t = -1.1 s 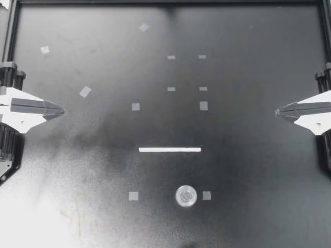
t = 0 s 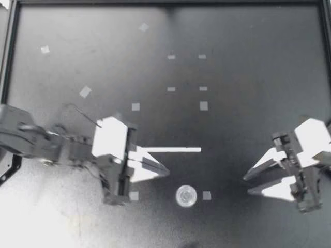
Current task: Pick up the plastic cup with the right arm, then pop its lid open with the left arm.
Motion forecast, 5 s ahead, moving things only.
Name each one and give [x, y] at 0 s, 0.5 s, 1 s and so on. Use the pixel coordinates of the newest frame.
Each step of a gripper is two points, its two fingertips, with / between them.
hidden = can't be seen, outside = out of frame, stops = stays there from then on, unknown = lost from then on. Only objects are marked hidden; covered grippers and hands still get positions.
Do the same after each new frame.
clear plastic cup: [186, 196] [186, 196] [186, 196] [186, 196] [186, 196] [186, 197] [186, 196] [185, 194] [186, 192] [188, 190] [208, 179]
clear plastic lid: [186, 196] [186, 196] [186, 196] [186, 196] [186, 196] [186, 197] [182, 194] [181, 194] [182, 192] [183, 190] [207, 178]
robot's left gripper: [160, 169]/[160, 169] [168, 193]/[168, 193] [177, 199]/[177, 199] [178, 193]/[178, 193] [177, 193]/[177, 193] [177, 193]/[177, 193] [175, 193]/[175, 193] [175, 193]/[175, 193] [170, 192]/[170, 192] [172, 183]/[172, 183] [161, 163]/[161, 163]
robot's right gripper: [255, 191]/[248, 171] [223, 209]/[218, 180] [213, 211]/[209, 182] [206, 209]/[203, 181] [199, 208]/[197, 180] [196, 209]/[194, 181] [193, 209]/[192, 182] [190, 205]/[190, 181] [190, 201]/[190, 185] [192, 197]/[190, 185] [218, 185]/[214, 171]

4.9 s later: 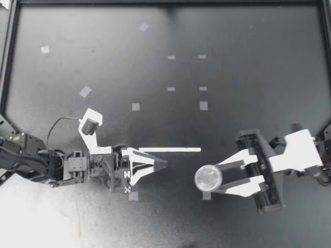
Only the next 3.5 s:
clear plastic cup: [208, 179] [203, 180] [185, 168] [186, 171] [190, 172] stops
clear plastic lid: [208, 178] [203, 179] [185, 167] [204, 151] [235, 125] hidden hidden hidden
robot's left gripper: [160, 163]/[160, 163] [162, 162]/[158, 165] [166, 168]/[162, 170] [167, 170]/[161, 173] [159, 158]/[155, 185] [157, 155]/[155, 195] [160, 160]/[158, 199] [160, 160]/[158, 199]
robot's right gripper: [216, 186]/[213, 172] [211, 187]/[207, 173] [193, 176]/[190, 162] [187, 178]/[185, 166] [193, 182]/[191, 170] stops

